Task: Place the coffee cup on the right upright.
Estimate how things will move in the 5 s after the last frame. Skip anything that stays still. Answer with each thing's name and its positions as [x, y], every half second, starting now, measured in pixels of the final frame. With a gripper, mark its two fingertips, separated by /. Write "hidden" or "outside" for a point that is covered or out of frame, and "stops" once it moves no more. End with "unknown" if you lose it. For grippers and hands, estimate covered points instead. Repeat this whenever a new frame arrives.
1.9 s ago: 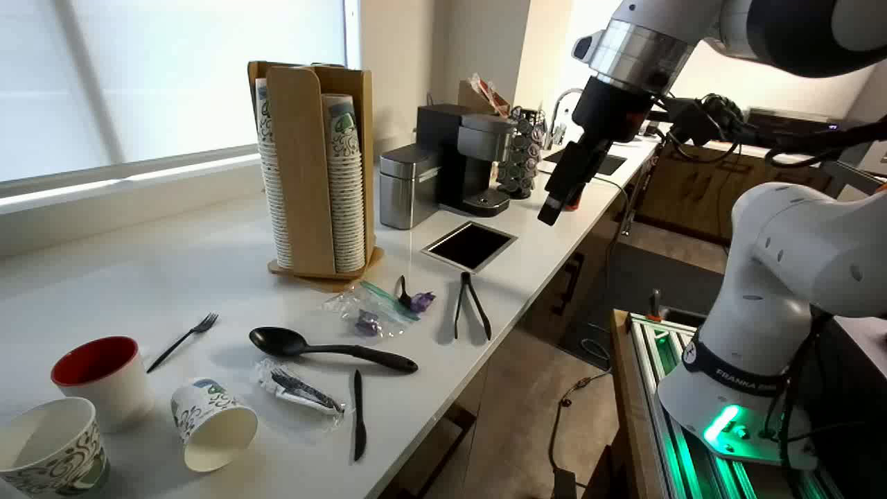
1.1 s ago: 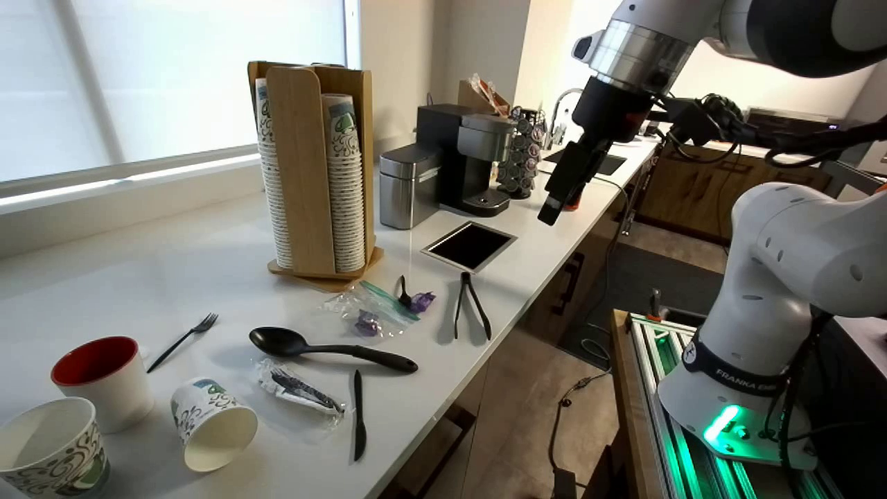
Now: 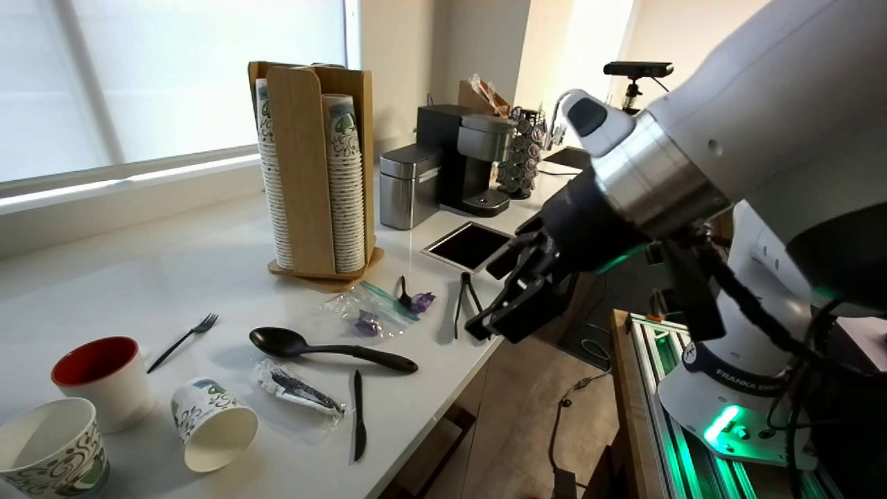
gripper: [489, 274]/[473, 329] [423, 313]/[419, 393] [381, 330]/[379, 416] [382, 330]/[380, 417] [371, 349]/[372, 435] [343, 391]/[344, 476] [297, 391]/[294, 471] [271, 376]/[268, 450] stops

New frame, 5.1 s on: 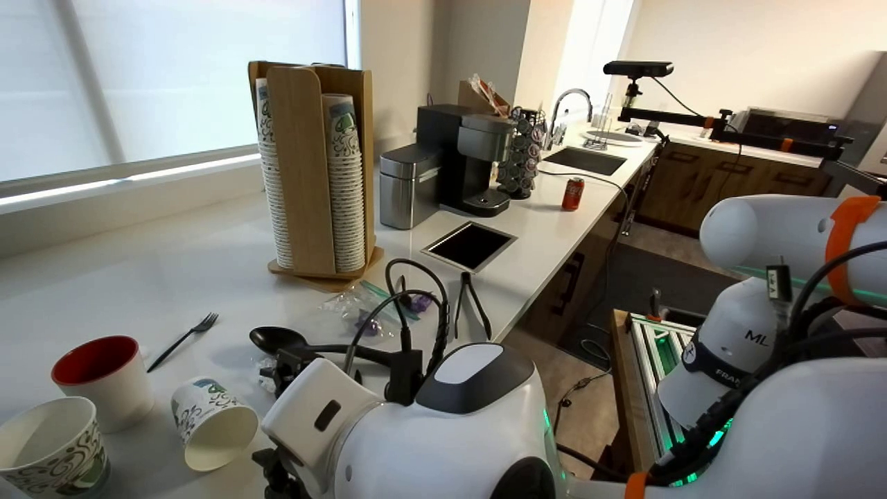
patterned paper coffee cup: [213, 423] [213, 423] [213, 423] [213, 423] [211, 421] [225, 412] hidden hidden hidden hidden [283, 359]
gripper: [270, 378]/[266, 453] [262, 383]/[258, 457] [245, 385]/[239, 456] [232, 371]/[224, 435] [223, 383]/[219, 409] [235, 391]/[235, 394] [254, 367]/[253, 370] [274, 352]/[274, 355] [275, 352]/[275, 355] [275, 351]/[274, 354] [283, 333]/[283, 336]

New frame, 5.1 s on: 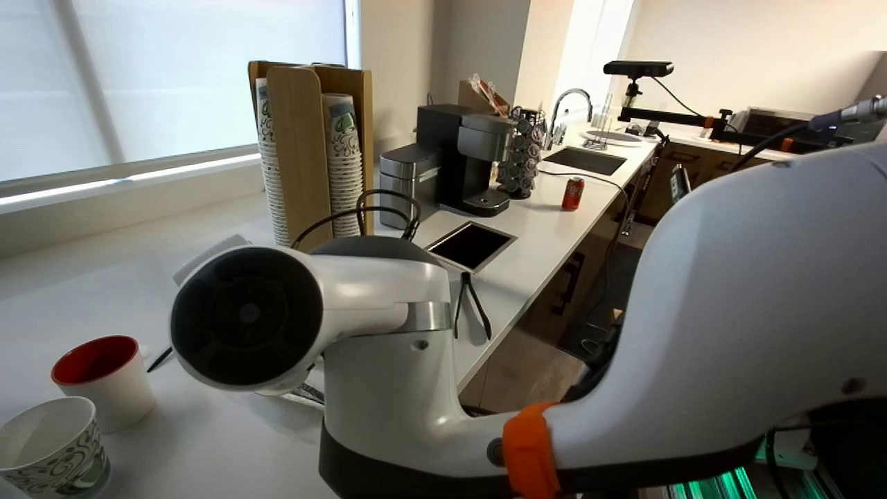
patterned paper coffee cup: [283, 359] [290, 360] [295, 358] hidden hidden [291, 399] [287, 401] [272, 399] [254, 424] stops
gripper: [285, 330]/[285, 333] [298, 317]/[297, 319] [310, 309]/[310, 311] [319, 308]/[320, 311] [305, 337]/[305, 339] [301, 370]/[301, 372] [302, 374]/[302, 376] [290, 371]/[289, 373] [276, 380]/[272, 390] [270, 353]/[254, 388] [282, 290]/[262, 334]

